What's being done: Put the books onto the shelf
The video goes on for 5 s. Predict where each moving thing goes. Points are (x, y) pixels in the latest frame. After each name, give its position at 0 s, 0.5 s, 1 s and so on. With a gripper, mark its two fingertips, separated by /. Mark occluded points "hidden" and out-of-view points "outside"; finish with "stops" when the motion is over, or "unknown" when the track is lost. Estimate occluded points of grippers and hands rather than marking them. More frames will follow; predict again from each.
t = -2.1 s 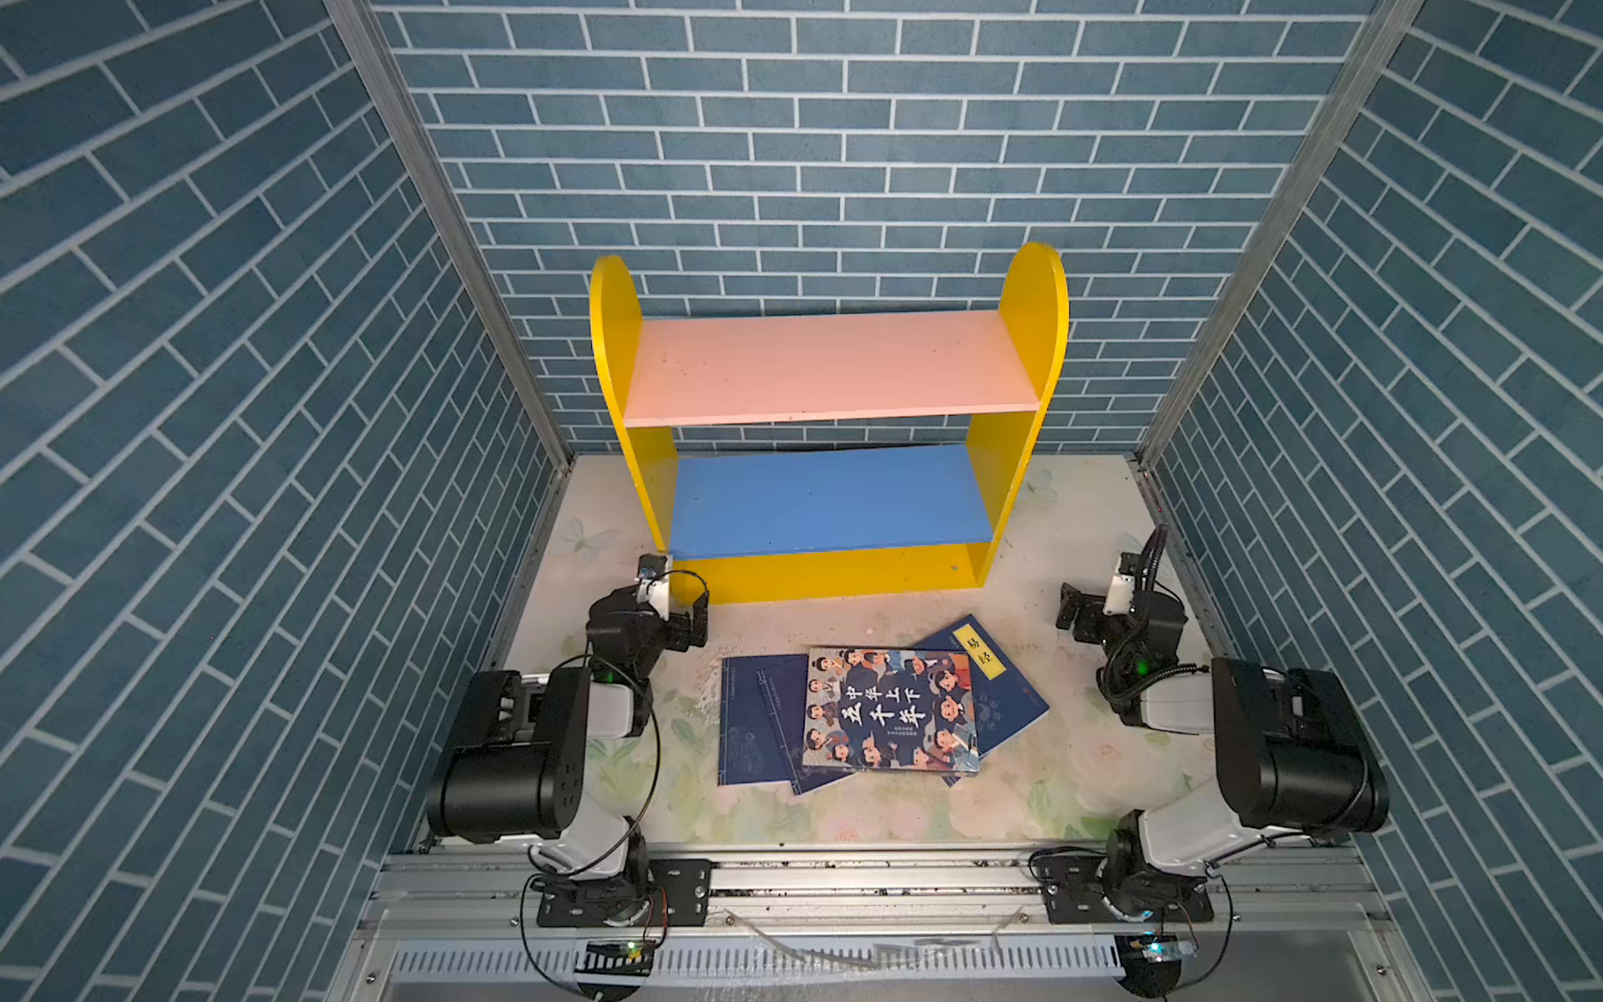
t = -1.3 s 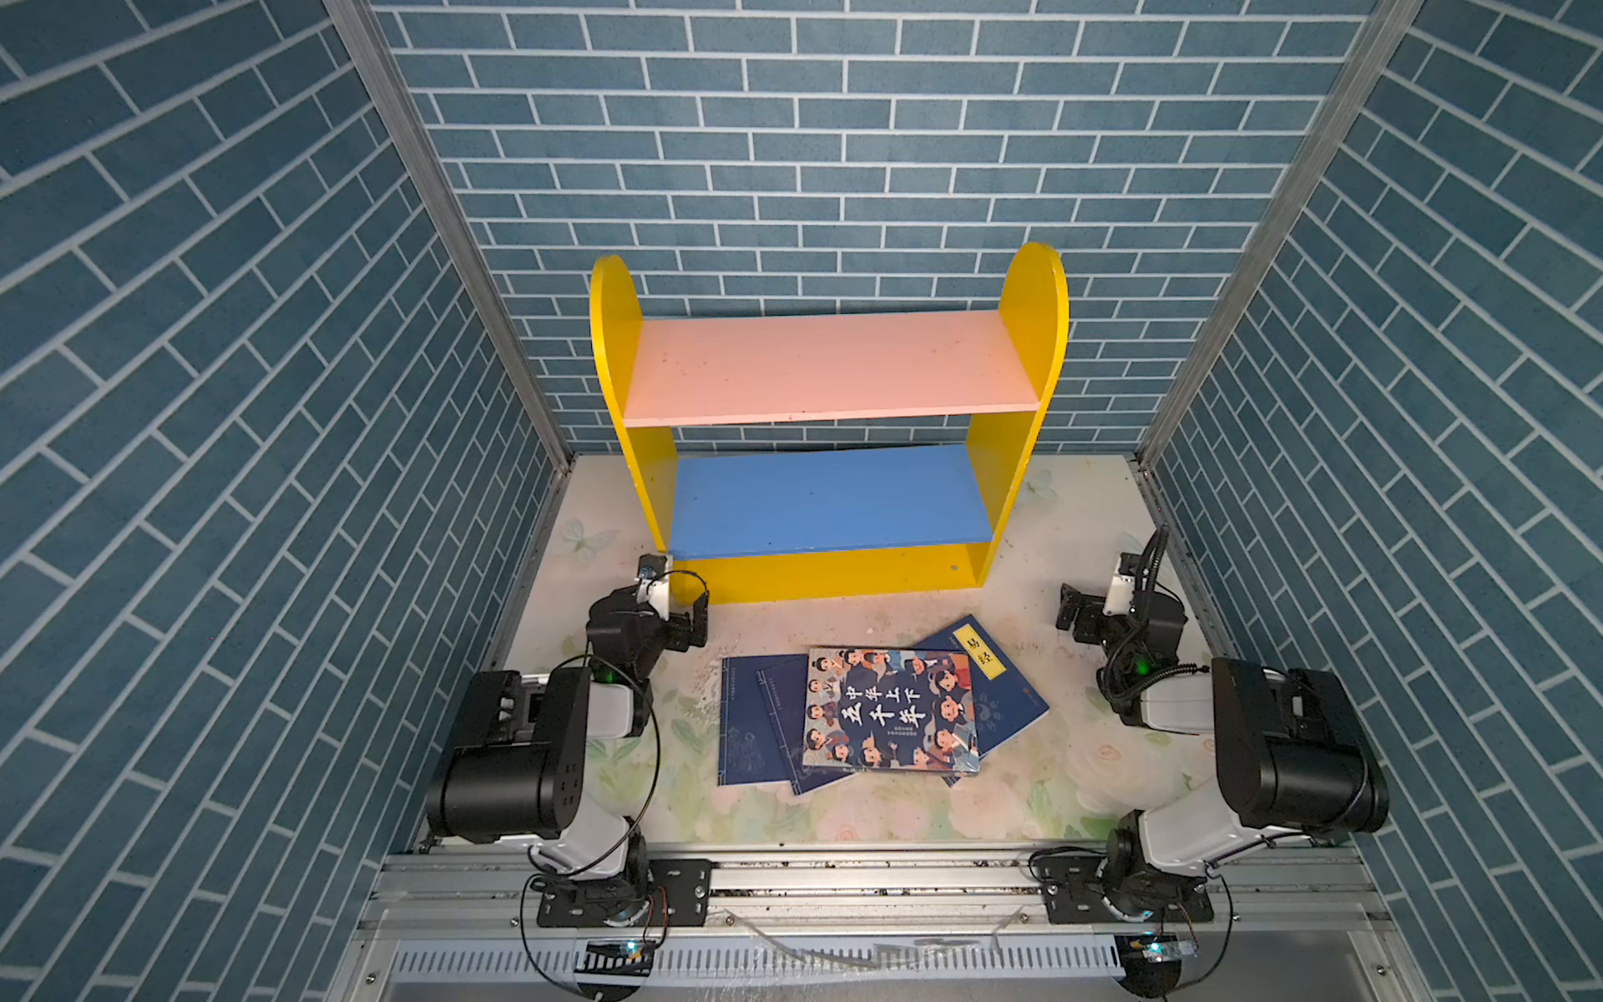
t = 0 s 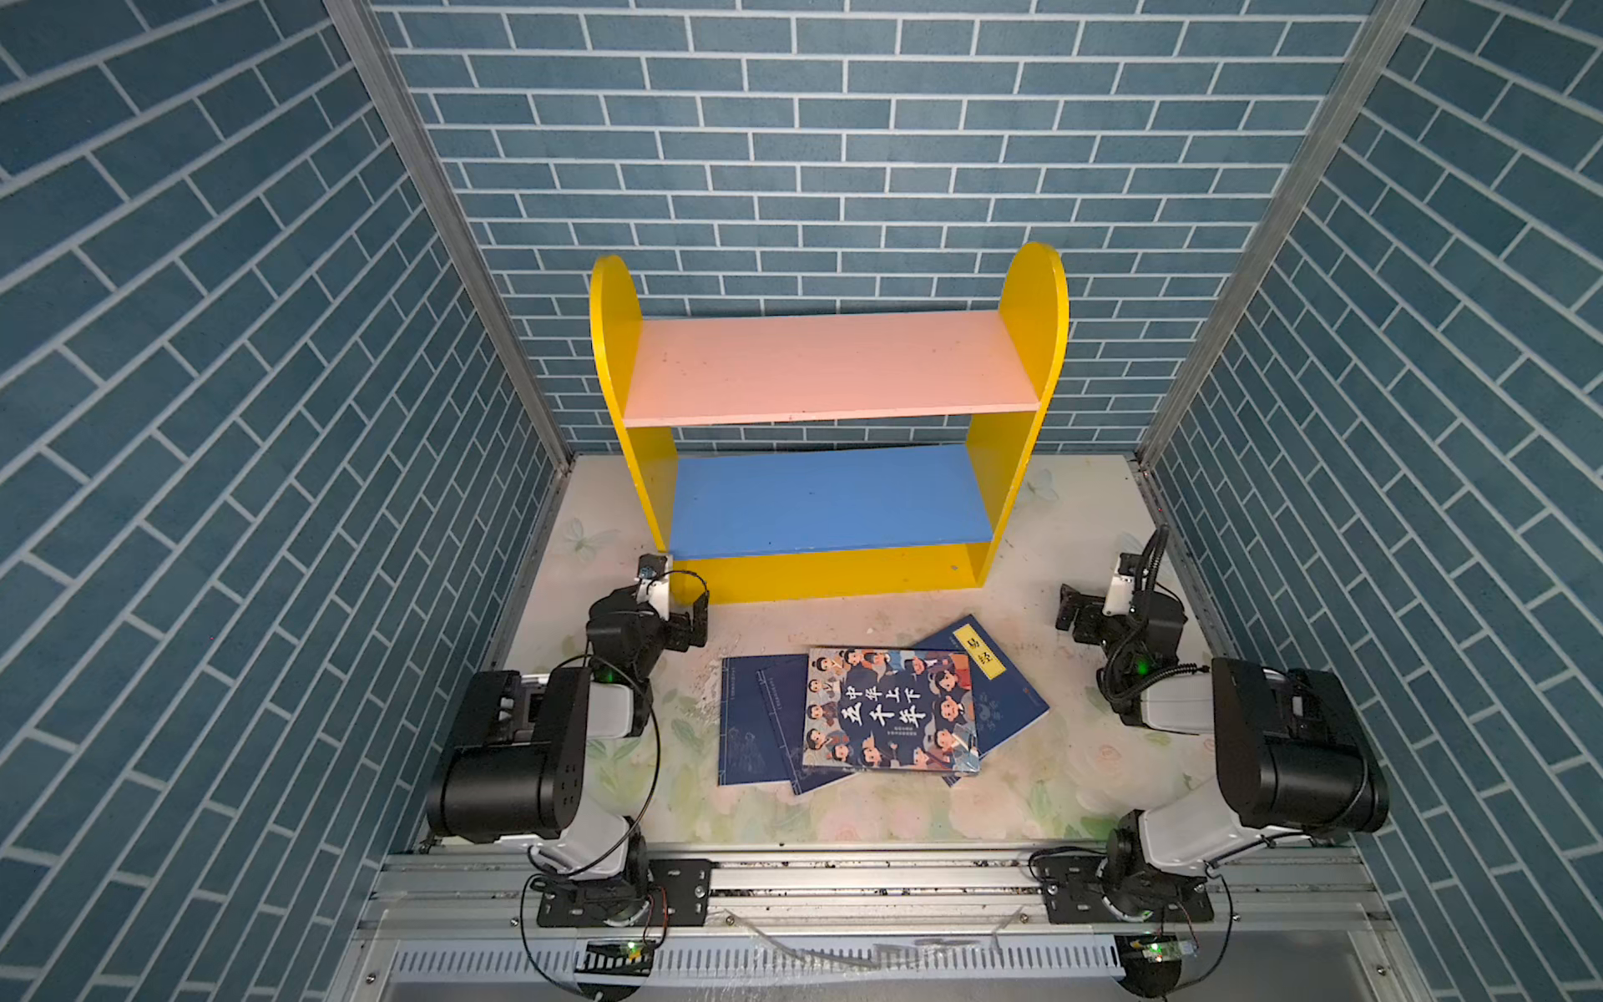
robot's left gripper: (651, 585)/(708, 595) (648, 580)/(706, 590) (643, 563)/(704, 577) (648, 595)/(708, 613) (665, 615)/(722, 627) (677, 615)/(731, 624) (691, 621)/(745, 632) stops
robot's right gripper: (1063, 588)/(1120, 596) (1067, 587)/(1126, 595) (1114, 549)/(1182, 565) (1098, 561)/(1145, 599) (995, 639)/(1032, 672) (895, 717)/(946, 740) (876, 766)/(921, 795) (859, 764)/(891, 797) (865, 759)/(891, 786) (872, 753)/(885, 776) (889, 751)/(902, 771)

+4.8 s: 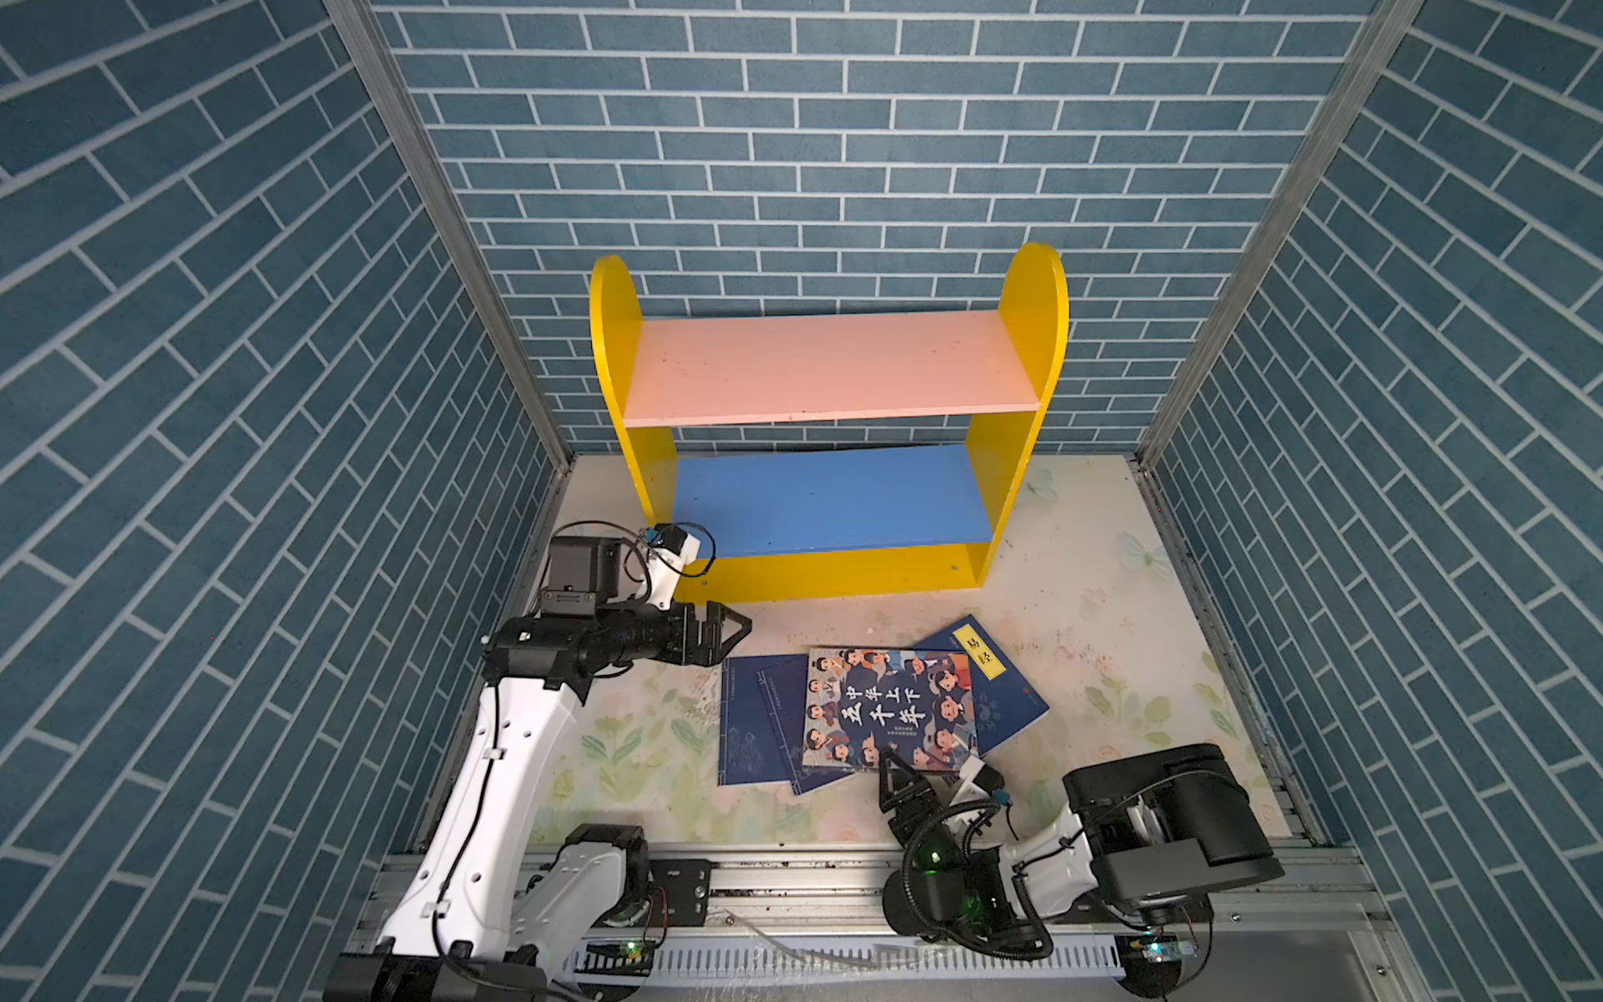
colorful illustrated book: (889, 709) (889, 704) (889, 698) (887, 694) (885, 692) (882, 689) (884, 685) stops
robot's left gripper: (699, 619)/(750, 626) (703, 620)/(753, 626) (726, 656)/(768, 645) (745, 685)/(781, 654) (763, 712)/(797, 677) (768, 734)/(804, 698) (788, 738)/(823, 701) (810, 708)/(835, 674) (822, 685)/(828, 675) stops
robot's right gripper: (887, 752)/(899, 772) (892, 750)/(902, 767) (897, 750)/(899, 758) (898, 744)/(900, 752) (889, 735)/(888, 743) (888, 730)/(888, 738) (892, 725)/(892, 733) (891, 723)/(891, 732) (890, 719)/(890, 732) (893, 708)/(891, 730) (899, 704)/(899, 729)

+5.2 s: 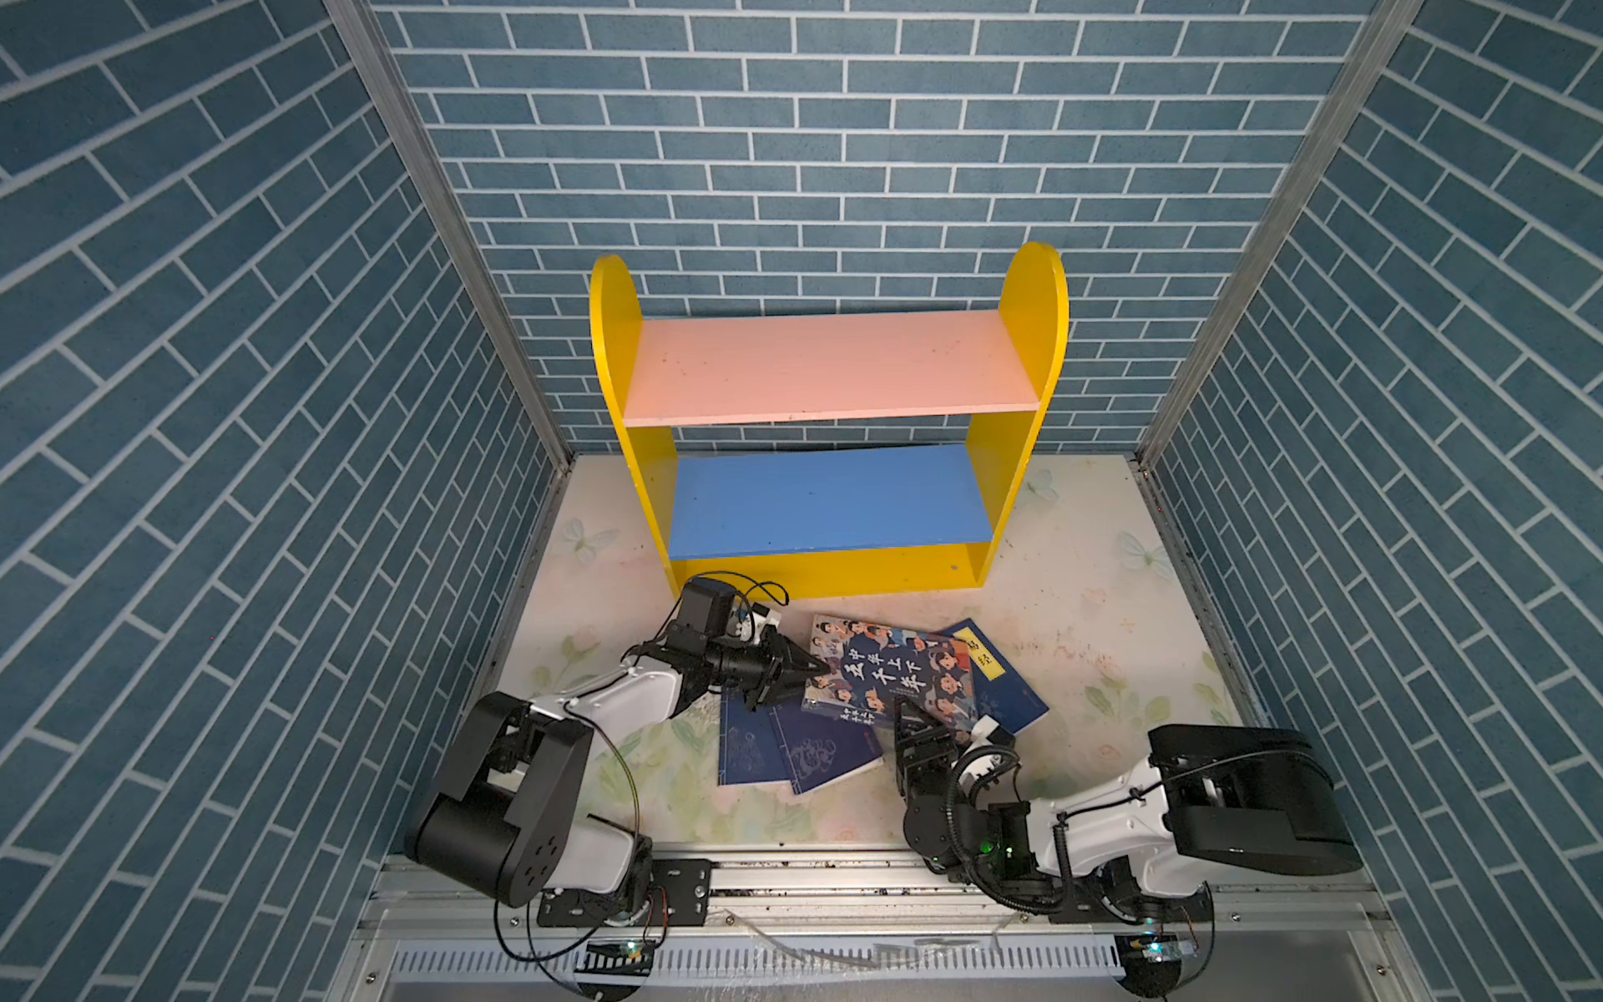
colorful illustrated book: (889, 676) (882, 681) (876, 678) (874, 674) (889, 661) (879, 654) (832, 572) (786, 484) (778, 400) (758, 357) (738, 345)
robot's left gripper: (823, 682)/(829, 671) (817, 693)/(824, 682) (809, 694)/(819, 680) (772, 669)/(803, 644) (735, 609)/(771, 600) (677, 522)/(706, 498) (591, 450)/(604, 416) (582, 438)/(593, 412) stops
robot's right gripper: (901, 697)/(902, 724) (903, 692)/(902, 713) (897, 694)/(895, 709) (896, 683)/(896, 697) (907, 664)/(912, 675) (892, 654)/(901, 661) (852, 567)/(861, 575) (795, 477)/(805, 485) (811, 383)/(820, 394) (778, 350)/(785, 364) (756, 334)/(762, 348)

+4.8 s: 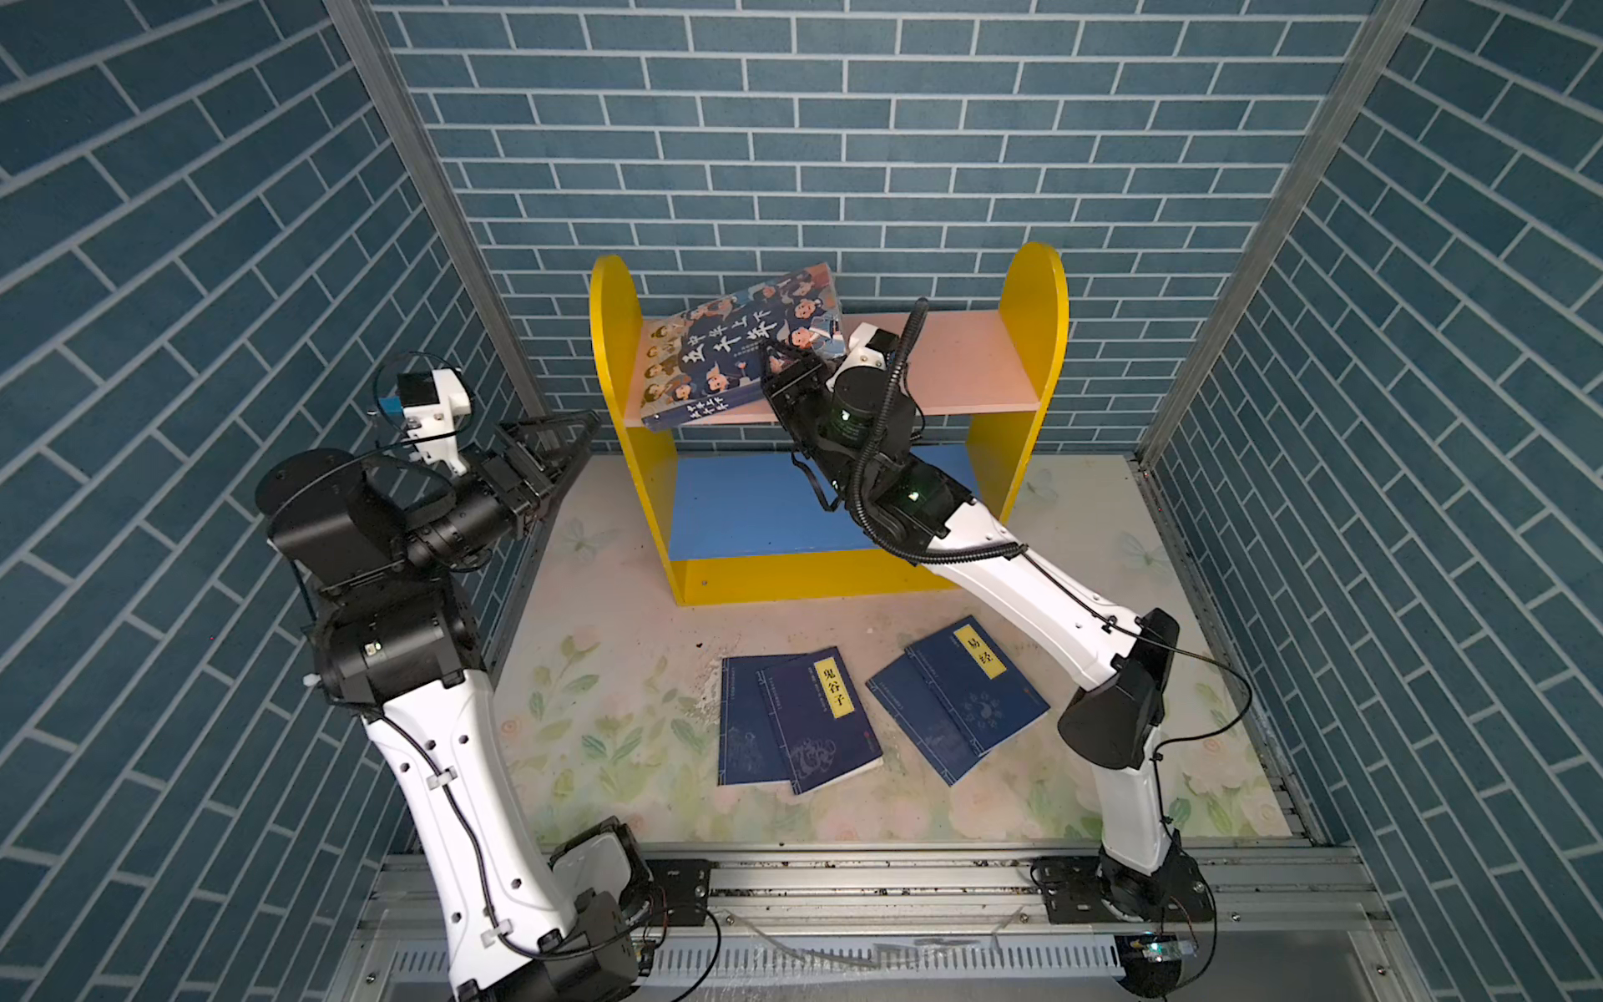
robot's right gripper: (764, 338)/(771, 352) (750, 334)/(759, 354) (751, 326)/(762, 356) (747, 343)/(760, 375) (752, 369)/(766, 403) (759, 358)/(772, 394) (752, 373)/(764, 409) (751, 372)/(765, 414) (753, 375)/(767, 418) (750, 396)/(769, 444) (774, 395)/(806, 449)

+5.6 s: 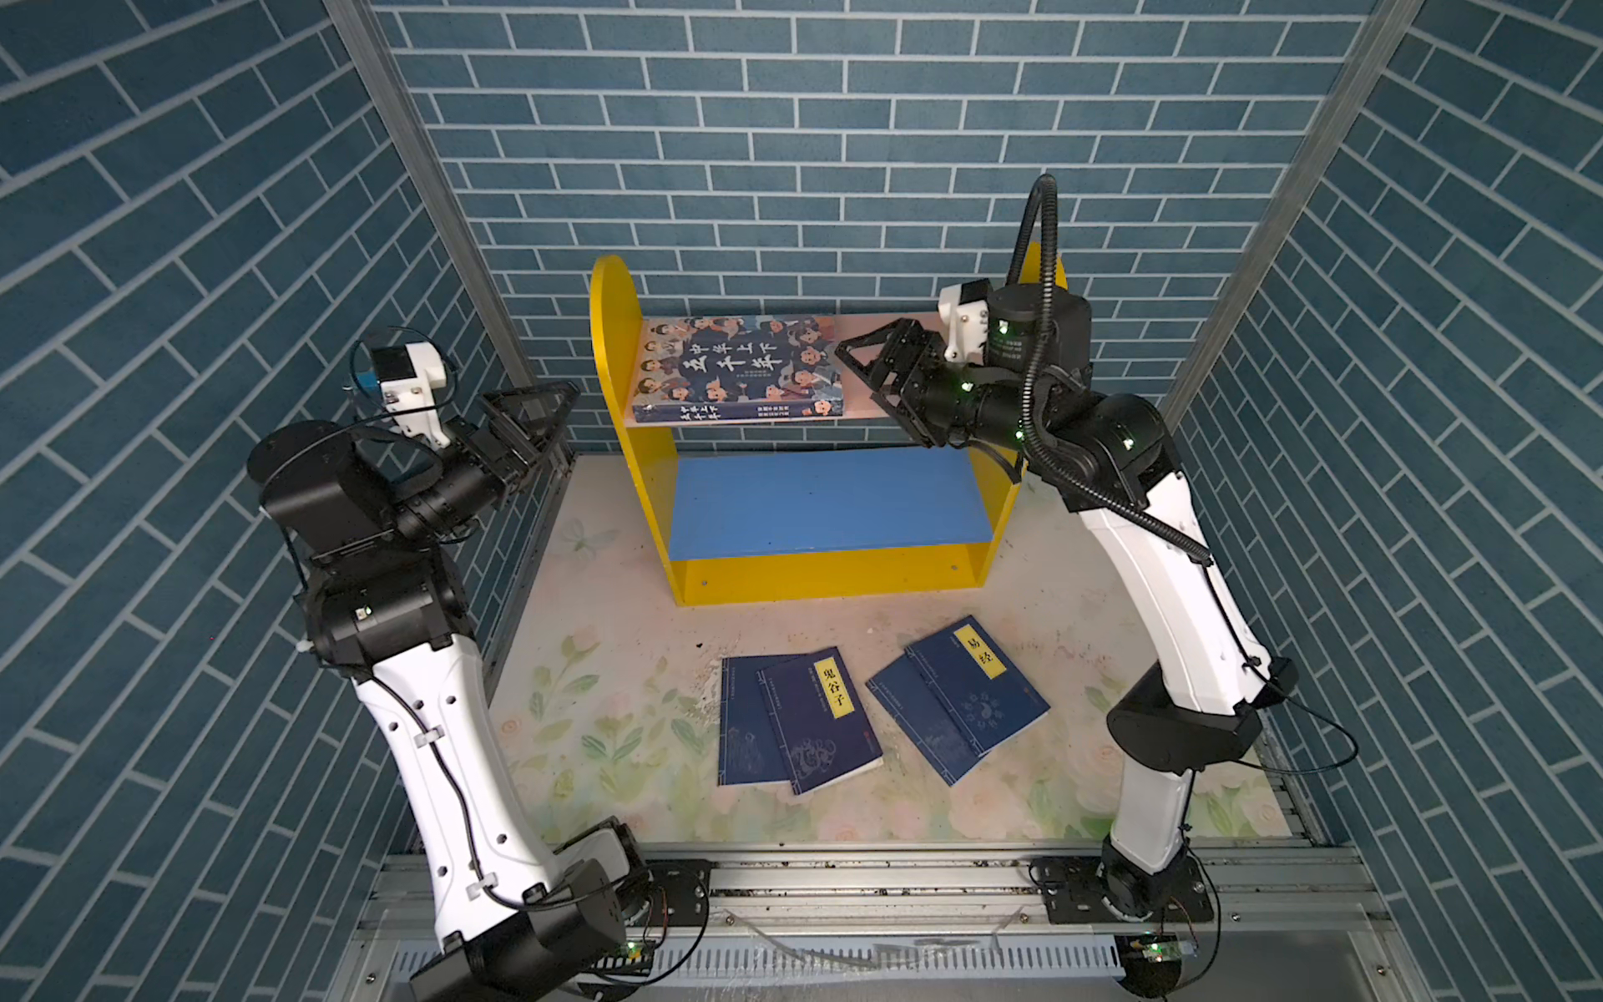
robot's left gripper: (558, 418)/(571, 387) (513, 388)/(516, 349) (512, 387)/(511, 348) (537, 386)/(537, 348) (553, 381)/(551, 344) (546, 376)/(574, 357) (555, 412)/(595, 402) (555, 428)/(598, 422) (580, 437)/(621, 434) stops
robot's right gripper: (836, 351)/(869, 390) (833, 344)/(868, 374) (811, 339)/(842, 368) (805, 327)/(831, 359) (796, 320)/(817, 354) (799, 316)/(823, 354) (801, 342)/(831, 382) (795, 355)/(826, 394) (794, 357)/(826, 395) (813, 351)/(846, 390) (814, 349)/(846, 388)

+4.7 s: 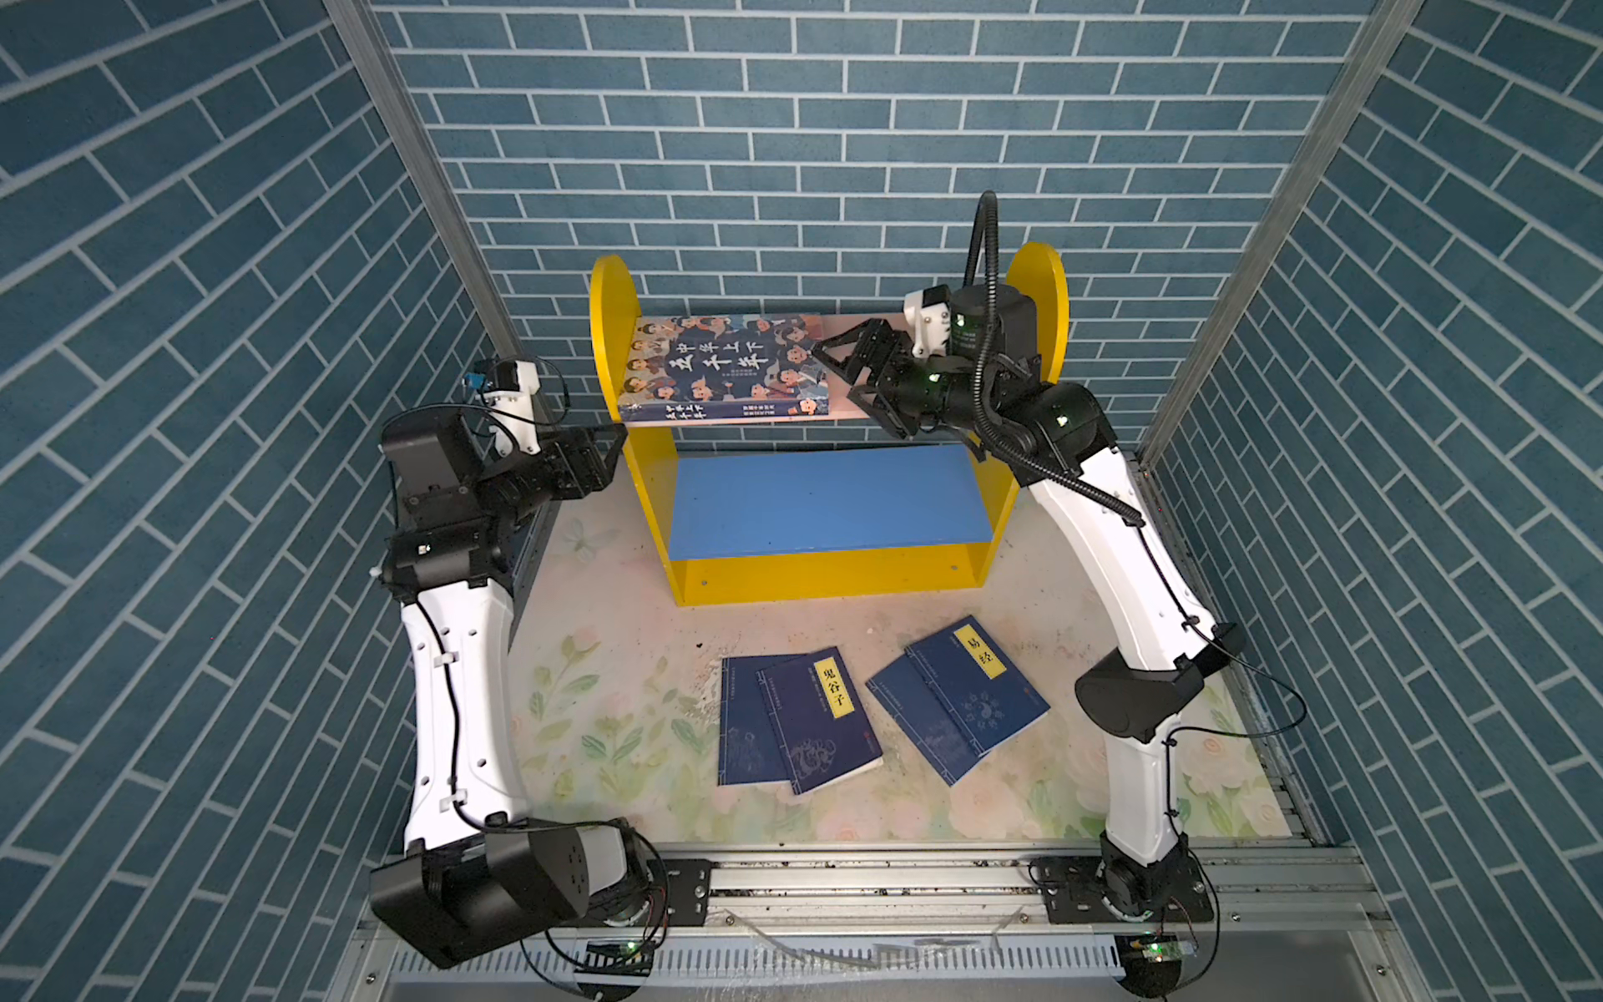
robot's left gripper: (579, 434)/(623, 429) (579, 429)/(624, 422) (582, 430)/(627, 422) (581, 432)/(629, 426) (581, 441)/(632, 435) (579, 433)/(628, 426) (580, 432)/(628, 422) (581, 431)/(628, 420) (573, 428)/(625, 423) (646, 554)/(678, 537) (671, 618)/(690, 583)
robot's right gripper: (814, 350)/(846, 390) (814, 346)/(846, 386) (809, 351)/(841, 390) (815, 350)/(849, 389) (793, 386)/(829, 414) (775, 401)/(809, 424) (775, 391)/(806, 417) (777, 387)/(807, 414) (773, 409)/(807, 435) (876, 604)/(917, 620) (867, 721)/(913, 750)

